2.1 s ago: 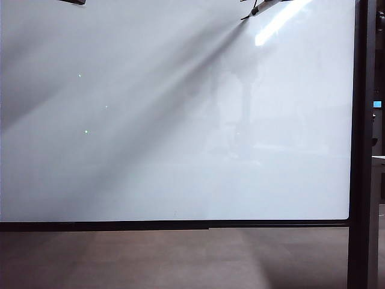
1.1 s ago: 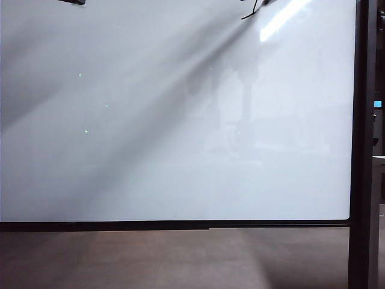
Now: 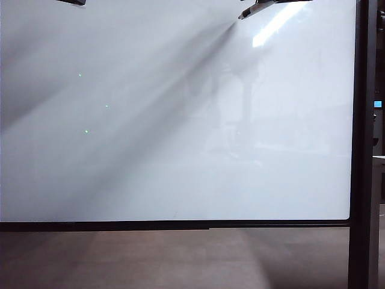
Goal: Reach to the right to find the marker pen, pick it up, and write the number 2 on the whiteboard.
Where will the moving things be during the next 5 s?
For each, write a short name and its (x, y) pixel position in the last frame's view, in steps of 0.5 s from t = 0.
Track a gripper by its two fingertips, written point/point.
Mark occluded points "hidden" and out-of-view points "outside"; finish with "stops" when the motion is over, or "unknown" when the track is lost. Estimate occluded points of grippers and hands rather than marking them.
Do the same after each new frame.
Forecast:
marker pen: (260, 7) (263, 7) (264, 7) (264, 9) (263, 12) (262, 15) (262, 20) (263, 21) (265, 22) (269, 23) (274, 23)
right gripper: (260, 2)/(276, 2) (261, 2)/(277, 3) (262, 3)/(278, 4) (261, 6)/(277, 6) (260, 9)/(275, 9) (259, 12)/(275, 12) (258, 16)/(274, 16) (259, 18)/(275, 17) (261, 19)/(277, 18) (264, 20)/(280, 19) (269, 21)/(284, 19)

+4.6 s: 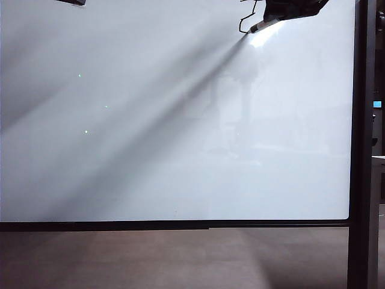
marker pen: (269, 23) (275, 22) (279, 20) (289, 2) hidden hidden hidden hidden hidden hidden (382, 31)

